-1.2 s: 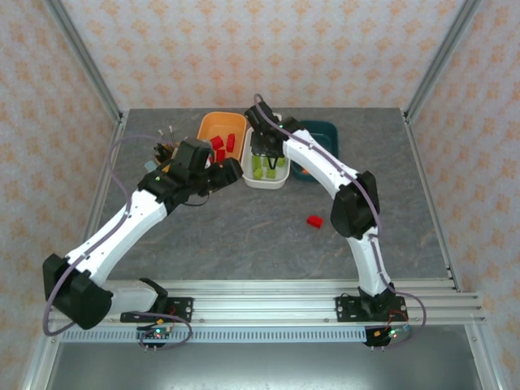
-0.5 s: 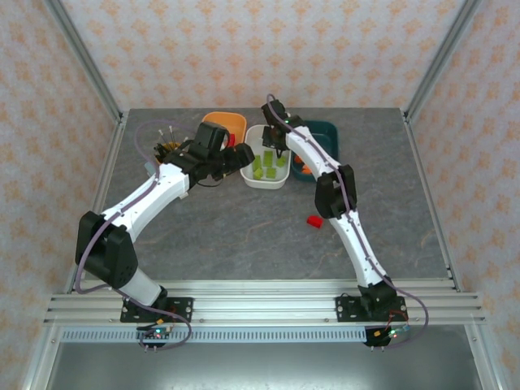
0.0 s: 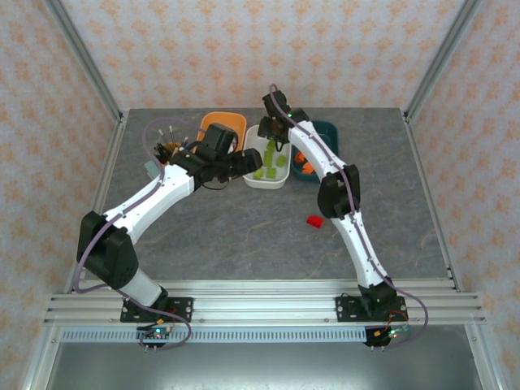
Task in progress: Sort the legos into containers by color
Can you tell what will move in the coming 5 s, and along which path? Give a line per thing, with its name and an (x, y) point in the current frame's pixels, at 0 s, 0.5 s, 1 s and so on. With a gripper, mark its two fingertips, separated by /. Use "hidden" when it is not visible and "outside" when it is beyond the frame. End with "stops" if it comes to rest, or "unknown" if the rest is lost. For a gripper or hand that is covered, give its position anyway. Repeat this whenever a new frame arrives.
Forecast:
red lego brick: (314, 221) (314, 221) (314, 221) (314, 221) hidden hidden hidden hidden (227, 152) (228, 154) (230, 158)
robot's left gripper: (238, 170)/(258, 162) (261, 190)/(283, 190) (295, 213)/(318, 215) (311, 224)/(330, 210) (313, 228)/(324, 215) (312, 226)/(316, 221) (288, 185)/(294, 180) (224, 143)/(230, 140) (220, 149)/(226, 148) (225, 155)/(232, 153) (223, 156)/(235, 154)
robot's right gripper: (264, 132)/(277, 135) (304, 139)/(318, 144) (343, 209)/(357, 216) (344, 222)/(362, 232) (346, 223)/(365, 233) (346, 223)/(364, 233) (326, 206)/(341, 215) (285, 159)/(298, 168) (269, 142)/(282, 152) (267, 146)/(280, 157) (270, 144)/(285, 154)

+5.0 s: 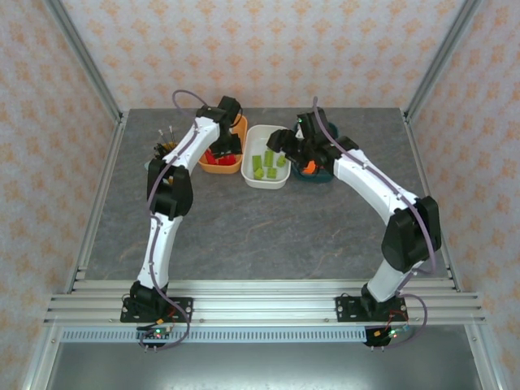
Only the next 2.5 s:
robot's left gripper: (223, 156)/(235, 154) (176, 162)/(208, 154) (128, 205)/(160, 199) (144, 190)/(173, 185) (154, 187)/(182, 183) (154, 184)/(182, 180)
robot's right gripper: (271, 144)/(286, 154) (327, 142)/(359, 155) (355, 182)/(385, 190) (354, 179)/(382, 186) (356, 183)/(382, 191) (354, 179)/(381, 187)

